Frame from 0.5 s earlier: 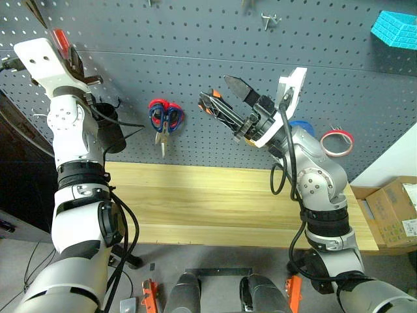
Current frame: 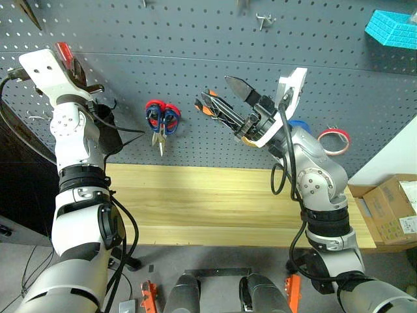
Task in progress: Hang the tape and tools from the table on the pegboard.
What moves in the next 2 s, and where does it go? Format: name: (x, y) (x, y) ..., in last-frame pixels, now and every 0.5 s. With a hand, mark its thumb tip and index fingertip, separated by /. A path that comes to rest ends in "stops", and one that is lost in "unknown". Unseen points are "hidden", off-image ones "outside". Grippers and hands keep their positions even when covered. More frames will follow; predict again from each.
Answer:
red utility knife: (71, 67) (93, 103) (93, 106) (90, 111) (89, 115)
left robot hand: (74, 58)/(61, 60) (87, 55)/(65, 70) (144, 68)/(117, 83) (182, 110)/(155, 122) (193, 158)/(170, 166)
right robot hand: (225, 76)/(201, 93) (225, 77)/(203, 93) (241, 95)/(216, 110) (261, 129)/(251, 148) (284, 163)/(290, 185)

